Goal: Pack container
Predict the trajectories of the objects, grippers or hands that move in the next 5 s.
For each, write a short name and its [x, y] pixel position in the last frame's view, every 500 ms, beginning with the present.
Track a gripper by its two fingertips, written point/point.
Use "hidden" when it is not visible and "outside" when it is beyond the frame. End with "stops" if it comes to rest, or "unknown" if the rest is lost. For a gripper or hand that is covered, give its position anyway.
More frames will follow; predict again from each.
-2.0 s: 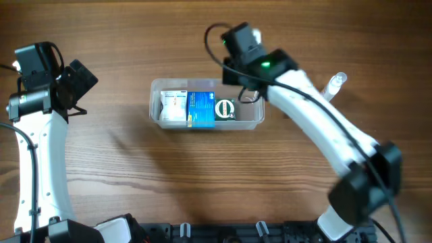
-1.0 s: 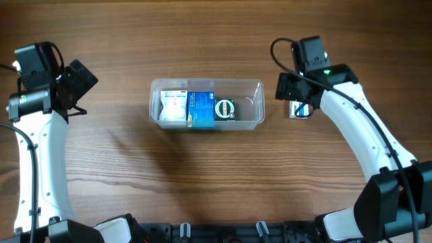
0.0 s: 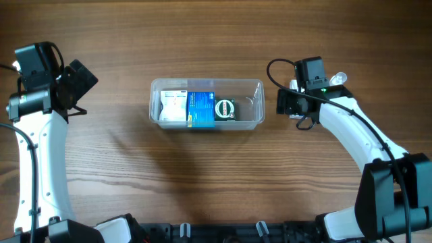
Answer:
white Panadol box: [299, 99] [299, 99] [299, 99] [299, 97] [299, 93] [299, 89] [282, 91] [256, 99] [229, 106] stops
robot's right gripper: [283, 103]/[315, 105] [281, 101]/[313, 103] [283, 95]/[314, 97] [282, 95]/[312, 98] [285, 101]/[304, 103] [289, 106]/[302, 105] [283, 73]/[297, 69] [217, 100]/[228, 86] [222, 91]/[231, 84] [225, 96]/[229, 96] [212, 87]/[235, 108]

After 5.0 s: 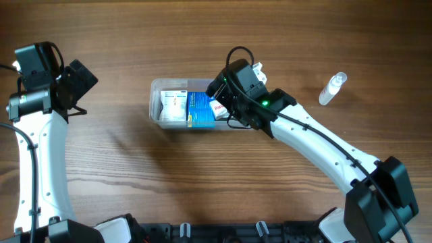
robot's right gripper: [212, 87]/[235, 108] [212, 88]/[228, 115] [197, 78]/[214, 103] [229, 95]/[230, 95] [240, 108]/[240, 108] [218, 99]/[218, 99] [241, 103]/[242, 103] [258, 108]/[259, 108] [258, 112]/[258, 112] [256, 109]/[256, 110] [255, 108]/[255, 108]

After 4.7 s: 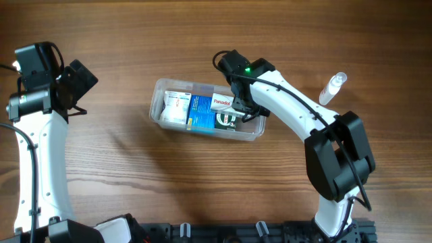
white Panadol box: [230, 105] [231, 105] [232, 105] [232, 105] [231, 106] [231, 106] [232, 106] [232, 106] [229, 105] [223, 103] [215, 100]
robot's right gripper: [256, 109]/[256, 109] [254, 108]/[254, 108] [252, 108]/[252, 108] [241, 103]/[242, 103] [241, 98]/[242, 98] [262, 111]/[262, 111] [261, 110]/[261, 110] [260, 109]/[260, 109] [257, 109]/[257, 109] [250, 106]/[251, 107] [239, 102]/[239, 102]

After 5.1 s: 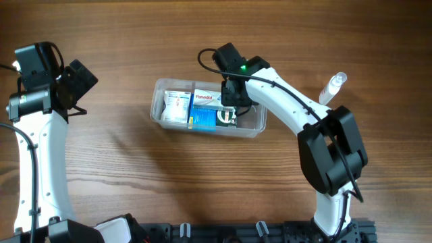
small white spray bottle: [333, 88] [333, 88] [333, 88] [333, 88] [333, 88] [331, 88] [321, 76] [284, 71] [251, 81] [247, 93] [246, 96]
robot's right gripper: [237, 100]/[238, 100] [229, 80]/[235, 79] [318, 46]/[357, 55] [336, 62]/[370, 74] [320, 78]/[349, 88] [326, 82]/[336, 86] [325, 82]/[333, 85] [265, 63]/[275, 63] [251, 82]/[260, 81] [243, 89]/[252, 88] [241, 92]/[253, 91]

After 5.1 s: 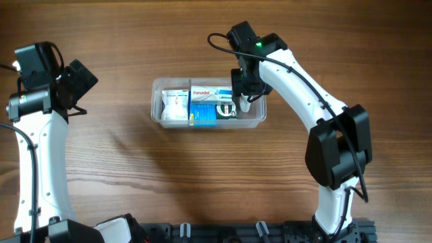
robot's right gripper: [239, 93]/[255, 92] [238, 79]/[261, 77] [305, 116]/[349, 105] [382, 236]/[422, 210] [380, 238]/[420, 212] [359, 217]/[399, 199] [322, 162]/[356, 150] [314, 129]/[344, 119] [305, 123]/[335, 115] [293, 128]/[326, 121] [291, 130]/[325, 122]

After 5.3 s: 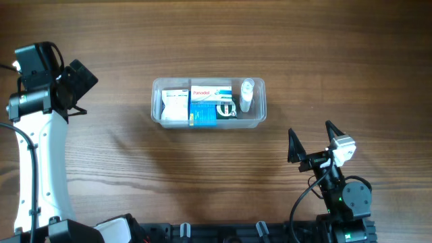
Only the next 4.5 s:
robot's left gripper: [56, 101]/[84, 76] [56, 101]/[84, 76] [50, 99]/[79, 72] [31, 98]/[64, 68] [43, 107]/[83, 86] [76, 141]/[113, 123] [101, 127]/[132, 117] [108, 131]/[138, 124] [106, 131]/[140, 126] [105, 131]/[141, 126]

